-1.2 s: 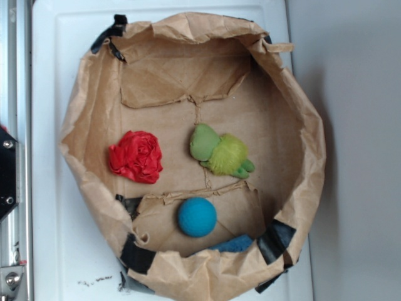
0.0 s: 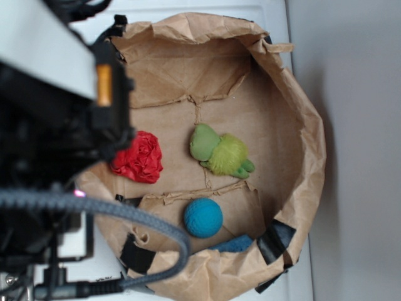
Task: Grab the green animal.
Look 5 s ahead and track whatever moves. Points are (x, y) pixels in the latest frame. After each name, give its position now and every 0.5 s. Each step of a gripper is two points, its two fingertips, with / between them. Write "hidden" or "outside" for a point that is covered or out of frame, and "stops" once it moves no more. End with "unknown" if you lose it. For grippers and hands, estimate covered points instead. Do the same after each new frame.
green plush animal: (220, 151) (220, 151) (220, 151) (219, 150) (219, 149) (218, 145) (219, 140) (219, 140) (218, 140) (216, 140) (219, 140)
robot's right gripper: (84, 111)/(86, 228) (140, 110)/(148, 201) (193, 92)/(205, 158) (208, 115)/(215, 171) (207, 130)/(214, 174) (191, 137)/(196, 167) (168, 123)/(171, 153) (205, 96)/(214, 156) (216, 101)/(223, 159) (192, 106)/(198, 161) (183, 113)/(187, 168)

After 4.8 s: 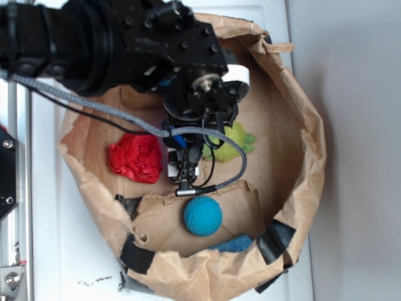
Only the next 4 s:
green plush animal: (219, 141) (220, 137) (221, 130) (221, 130) (221, 130) (221, 131) (221, 131) (212, 126) (200, 125)
red crumpled paper: (136, 157) (136, 157) (136, 157) (105, 159) (125, 124) (124, 129) (124, 135) stops
robot's right gripper: (183, 113)/(188, 168) (184, 110)/(189, 163) (186, 118)/(190, 153) (149, 134)/(151, 151) (181, 123)/(186, 161) (237, 117)/(248, 174) (247, 114)/(254, 168) (222, 113)/(221, 156) (220, 115)/(223, 154)

